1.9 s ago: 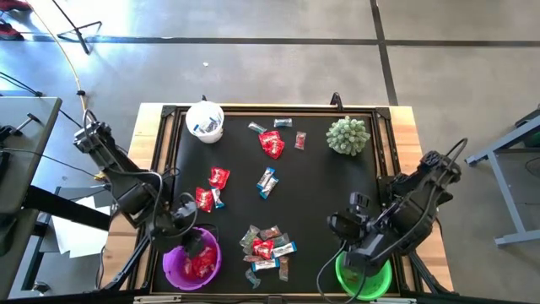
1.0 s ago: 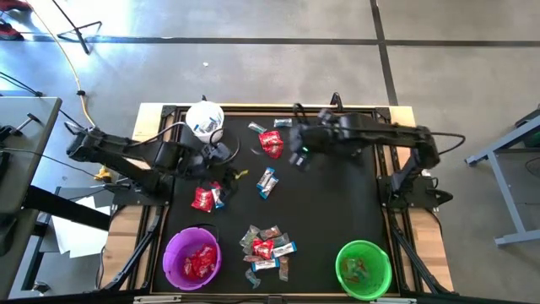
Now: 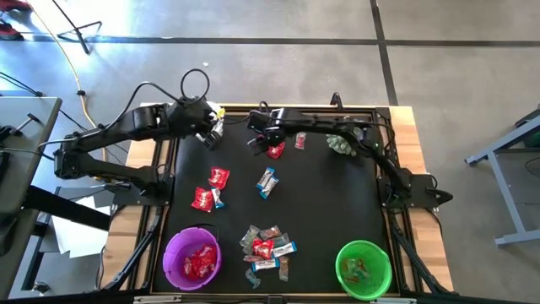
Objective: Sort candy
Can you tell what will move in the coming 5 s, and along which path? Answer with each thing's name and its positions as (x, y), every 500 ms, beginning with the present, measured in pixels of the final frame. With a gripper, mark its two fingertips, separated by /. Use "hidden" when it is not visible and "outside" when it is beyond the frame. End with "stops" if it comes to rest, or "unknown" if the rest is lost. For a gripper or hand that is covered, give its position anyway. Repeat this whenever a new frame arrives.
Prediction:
red candy packet: (275, 148) (275, 148) (275, 148) (275, 149) hidden hidden (270, 106) (262, 101) (264, 102) (266, 103) (265, 110)
left gripper: (215, 144)/(221, 132) (215, 144)/(221, 132) (215, 144)/(221, 132) (215, 144)/(221, 131) (216, 142)/(222, 130) (220, 135)/(225, 123) (243, 102)/(242, 95) (255, 108)/(254, 101) (258, 107)/(258, 101) (261, 105)/(261, 101) (264, 104)/(264, 101)
right gripper: (273, 152)/(271, 138) (274, 153)/(272, 140) (275, 152)/(273, 143) (275, 147)/(274, 143) (275, 135)/(274, 131) (274, 123)/(274, 118) (273, 111)/(273, 106) (266, 109)/(266, 105) stops

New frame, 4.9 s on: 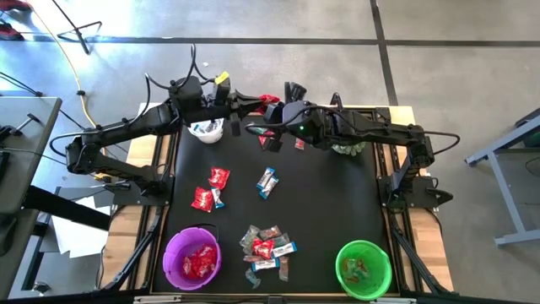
red candy packet: (267, 104) (258, 132) (248, 161) (244, 172) (244, 172) (244, 172) (244, 172) (244, 172) (246, 171) (245, 161) (225, 201)
left gripper: (264, 104)/(264, 101) (263, 105)/(263, 102) (263, 107)/(263, 104) (248, 129)/(250, 126) (232, 154)/(237, 145) (235, 170)/(242, 157) (241, 177)/(247, 163) (243, 177)/(247, 166) (245, 173)/(246, 169) (243, 163)/(245, 159) (222, 199)/(225, 196)
right gripper: (267, 111)/(267, 106) (271, 115)/(271, 106) (274, 119)/(274, 106) (289, 134)/(290, 119) (296, 145)/(296, 130) (299, 152)/(298, 136) (301, 155)/(300, 140) (301, 155)/(300, 140) (301, 155)/(300, 140) (302, 157)/(300, 142) (304, 161)/(301, 146)

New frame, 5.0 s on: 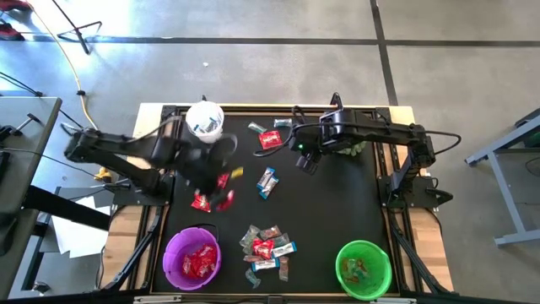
red candy packet: (225, 201) (213, 233) (201, 264) (198, 271) stops
left gripper: (222, 199)/(225, 196) (210, 231)/(213, 228) (197, 263)/(202, 259) (203, 264)/(216, 254) (227, 210)/(237, 200) (248, 175)/(255, 164) (262, 156)/(268, 143) (265, 150)/(270, 136) (265, 148)/(270, 134) (265, 146)/(269, 133) (267, 144)/(270, 134)
right gripper: (304, 161)/(301, 146) (307, 174)/(304, 159) (310, 187)/(306, 171) (311, 193)/(308, 177) (311, 193)/(308, 177) (311, 194)/(308, 179) (309, 192)/(306, 177) (307, 186)/(305, 170) (307, 182)/(304, 167) stops

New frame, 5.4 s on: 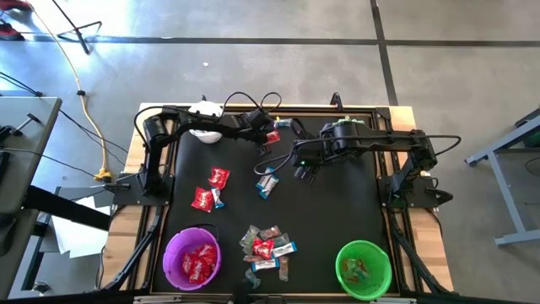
left gripper: (267, 140)/(268, 135) (266, 142)/(268, 137) (265, 145)/(268, 138) (260, 149)/(265, 137) (256, 152)/(262, 138) (260, 155)/(267, 139) stops
right gripper: (306, 178)/(304, 163) (306, 178)/(304, 163) (306, 178)/(304, 163) (306, 177)/(304, 161) (306, 176)/(304, 160) (305, 175)/(304, 160) (305, 174)/(303, 159) (303, 169)/(302, 153) (301, 165)/(302, 150) stops

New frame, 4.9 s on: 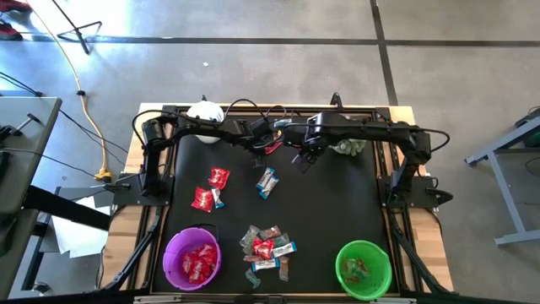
left gripper: (263, 155)/(269, 139) (263, 155)/(269, 139) (263, 155)/(269, 139) (264, 153)/(269, 139) (266, 151)/(270, 139) (267, 148)/(270, 139) (268, 145)/(270, 140) (268, 142)/(270, 138) stops
right gripper: (299, 165)/(300, 149) (291, 166)/(294, 151) (288, 160)/(292, 146) (286, 153)/(291, 142) (285, 145)/(291, 138) (284, 145)/(289, 138) (282, 145)/(287, 138) (281, 146)/(286, 139) (279, 146)/(284, 139) (277, 147)/(282, 139) (275, 148)/(280, 139)

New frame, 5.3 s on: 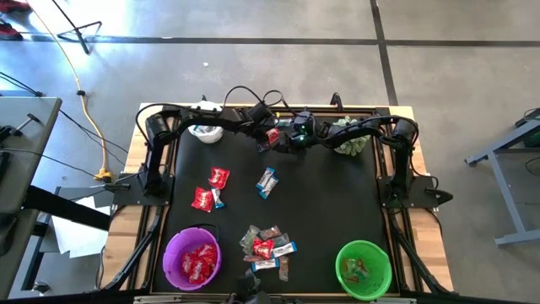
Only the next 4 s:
red candy packet: (272, 137) (270, 139) (270, 141) (269, 146) (270, 147) stops
left gripper: (267, 139)/(269, 134) (266, 140)/(267, 135) (266, 142)/(268, 137) (266, 147)/(269, 142) stops

